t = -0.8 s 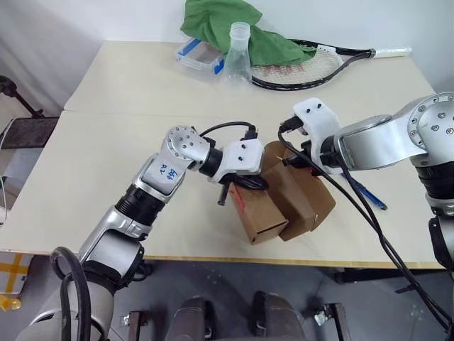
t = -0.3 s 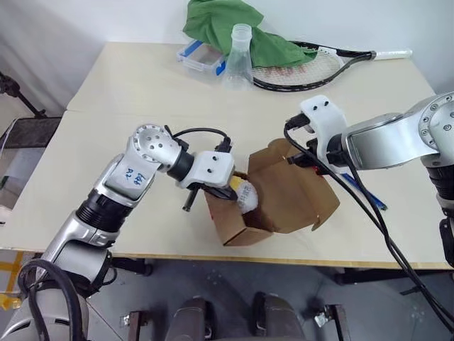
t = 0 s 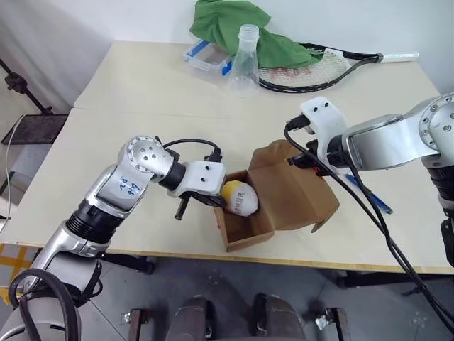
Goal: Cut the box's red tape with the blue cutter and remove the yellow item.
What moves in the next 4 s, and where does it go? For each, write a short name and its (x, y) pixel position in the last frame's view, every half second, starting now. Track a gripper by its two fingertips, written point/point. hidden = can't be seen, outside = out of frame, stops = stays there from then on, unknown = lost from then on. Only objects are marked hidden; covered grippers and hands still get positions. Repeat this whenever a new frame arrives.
brown cardboard box: (275, 196) (267, 207) (270, 204) (273, 203) (275, 203) (271, 201) (264, 199) (259, 198) (259, 198)
yellow fruit in white wrap: (239, 198) (239, 202) (237, 199) (239, 205) (240, 207) (242, 192) (245, 166) (231, 133) (154, 148)
left gripper: (225, 207)/(226, 203) (226, 207)/(227, 202) (222, 207)/(226, 186) (228, 208)/(230, 176) (237, 219)/(238, 184) (243, 200)/(244, 174) (248, 164)/(245, 148) (234, 126)/(226, 116) (154, 144)/(145, 134)
right gripper: (287, 161)/(290, 158) (282, 184)/(285, 181) (286, 185)/(291, 182) (305, 181)/(325, 174) (315, 178)/(339, 170) (323, 186)/(344, 168) (338, 197)/(351, 164) (348, 200)/(356, 159) (344, 190)/(351, 150)

